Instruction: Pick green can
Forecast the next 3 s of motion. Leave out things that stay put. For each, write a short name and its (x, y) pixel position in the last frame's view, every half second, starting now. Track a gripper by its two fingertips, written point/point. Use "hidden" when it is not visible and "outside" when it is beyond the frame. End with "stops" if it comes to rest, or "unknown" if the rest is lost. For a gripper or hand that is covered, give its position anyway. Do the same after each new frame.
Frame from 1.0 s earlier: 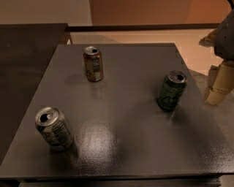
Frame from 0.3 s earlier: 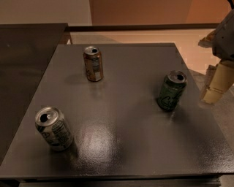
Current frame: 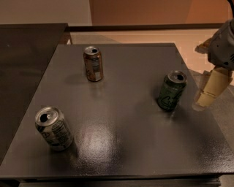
green can: (172, 91) (172, 91) (172, 91) (172, 90) (171, 87) (168, 76) (166, 56)
robot gripper: (197, 108)/(196, 50) (186, 109)/(188, 58) (176, 108)/(182, 64) (173, 101)/(177, 70) (171, 92)/(174, 74) (168, 81)/(172, 64) (165, 62)/(170, 43)

